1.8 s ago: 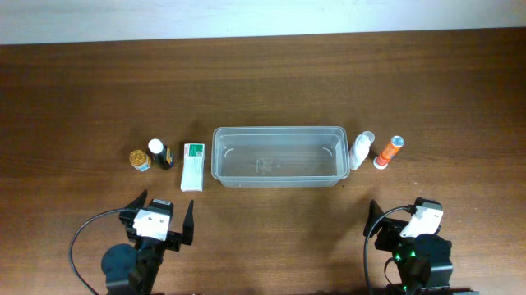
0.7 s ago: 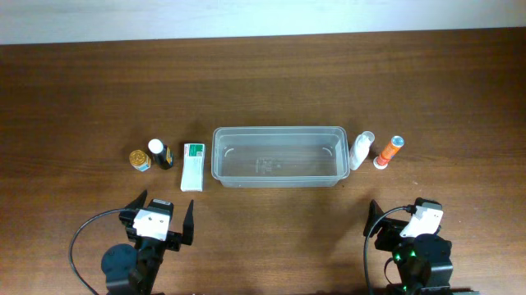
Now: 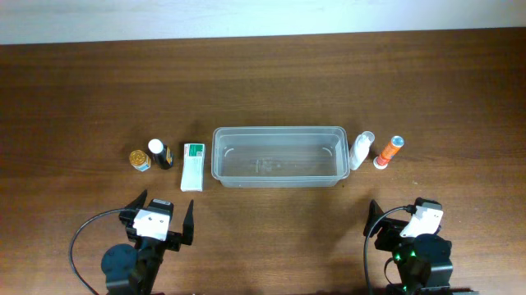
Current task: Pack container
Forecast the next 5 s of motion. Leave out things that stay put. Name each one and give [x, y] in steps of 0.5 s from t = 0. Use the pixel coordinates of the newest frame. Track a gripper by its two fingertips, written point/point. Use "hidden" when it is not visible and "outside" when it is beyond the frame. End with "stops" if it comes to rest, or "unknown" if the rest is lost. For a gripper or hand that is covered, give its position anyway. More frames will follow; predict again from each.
white spray bottle: [362, 150] [362, 150] [362, 150] [362, 150] [362, 150] [362, 150] [362, 151] [362, 137] [344, 135] [328, 145] [326, 146]
right gripper: [373, 200]/[417, 205] [376, 181]/[422, 185] [395, 142]/[449, 147] [361, 124]/[396, 129] [359, 130]/[390, 134] [357, 135]/[383, 139] [356, 141]/[377, 144] [359, 129]/[377, 132] [338, 129]/[357, 132] [322, 136]/[339, 139] [339, 136]/[363, 141]

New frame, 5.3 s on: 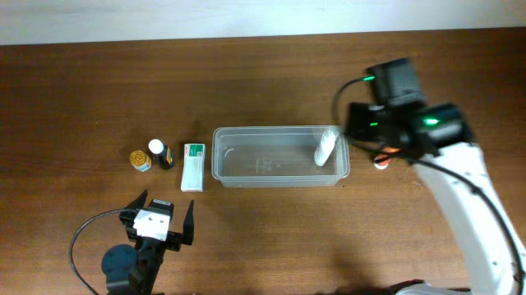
orange tube: [389, 152] [390, 157] [391, 163] [385, 166] [362, 161] [338, 155] [330, 158] [329, 163] stops
left gripper: [146, 190]/[192, 200] [146, 190]/[192, 200] [146, 190]/[192, 200] [146, 190]/[192, 200] [146, 190]/[192, 200] [146, 190]/[192, 200] [146, 190]/[192, 200] [146, 190]/[192, 200] [146, 190]/[192, 200] [146, 188]/[192, 198] [135, 181]/[181, 188]
right gripper: [352, 135]/[381, 142] [367, 141]/[391, 147] [382, 147]/[401, 153] [389, 152]/[400, 162] [367, 149]/[376, 163] [336, 144]/[351, 151] [325, 147]/[340, 150] [325, 151]/[343, 155] [347, 143]/[369, 150] [408, 136]/[427, 147] [408, 136]/[427, 147]

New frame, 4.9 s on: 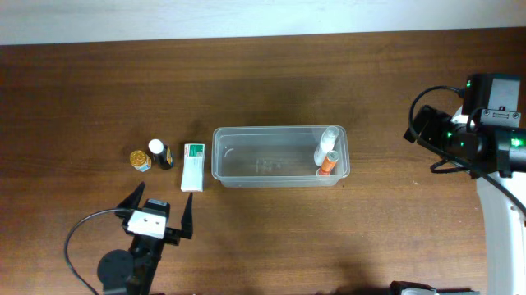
small jar with gold lid: [141, 161] [141, 161] [141, 161] [141, 161] [141, 161] [141, 161] [140, 161] [135, 164] [133, 164] stops
left gripper: [144, 182]/[192, 193] [100, 177]/[141, 170] [115, 147]/[140, 145] [122, 152]/[145, 151] [122, 156]/[143, 153] [125, 157]/[145, 153] [129, 161]/[148, 157] [124, 161]/[143, 158] [121, 159]/[141, 156] [122, 161]/[141, 158] [120, 163]/[138, 160]

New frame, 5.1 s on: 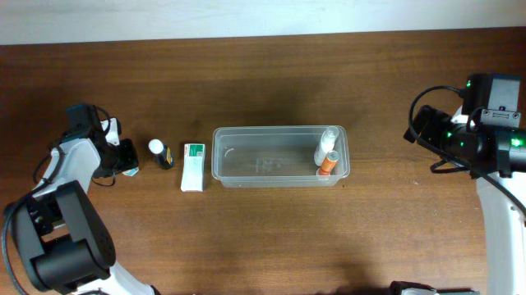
clear plastic container: [280, 157] [280, 157] [280, 157] [280, 152] [280, 147] [280, 144] stops
white spray bottle: [326, 146] [326, 146] [326, 146] [327, 142] [327, 137] stops
small jar with gold lid: [129, 165] [120, 154] [118, 131] hidden hidden hidden hidden hidden [294, 143] stops
left gripper: [119, 163]/[137, 160] [110, 151]/[130, 148] [107, 129]/[128, 125] [168, 131]/[187, 132] [234, 135]/[251, 140] [279, 138]/[294, 146] [284, 137]/[301, 146] [284, 137]/[306, 150] [283, 127]/[306, 138] [190, 103]/[218, 108] [135, 114]/[166, 114]

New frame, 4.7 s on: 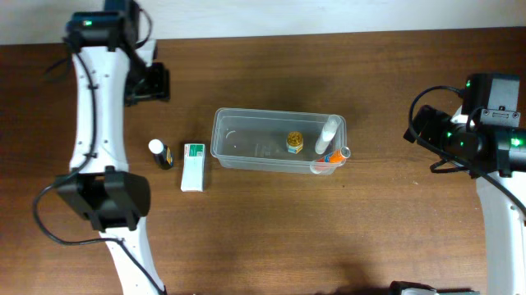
dark bottle with white cap: [161, 154] [161, 154] [161, 154] [161, 154] [161, 155] [161, 157] [205, 107] hidden hidden hidden [301, 155]
left gripper: [134, 98]/[167, 98] [136, 128]/[166, 128] [141, 142]/[168, 141] [147, 150]/[169, 147] [149, 150]/[166, 148] [151, 152]/[167, 150] [192, 105]/[209, 109] [291, 146]/[305, 155] [296, 149]/[310, 158] [297, 150]/[311, 159] [295, 149]/[315, 161]

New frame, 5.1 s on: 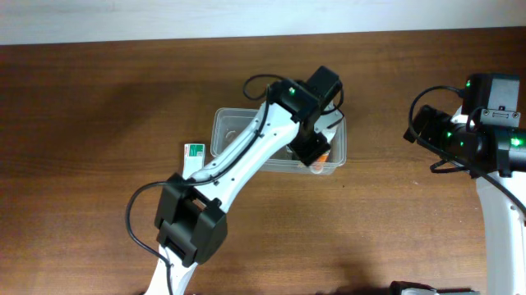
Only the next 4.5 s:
white and green box: [193, 167] [193, 167] [193, 167] [192, 168] [190, 169] [190, 170] [189, 166] [184, 149] [224, 125] [256, 124]
left gripper: [294, 148]/[316, 161] [196, 117]/[224, 122] [167, 136]/[198, 136] [168, 144]/[199, 144] [164, 128]/[194, 129] [168, 145]/[199, 146] [176, 163]/[202, 164] [171, 147]/[196, 149] [213, 121]/[231, 133] [249, 116]/[259, 135]

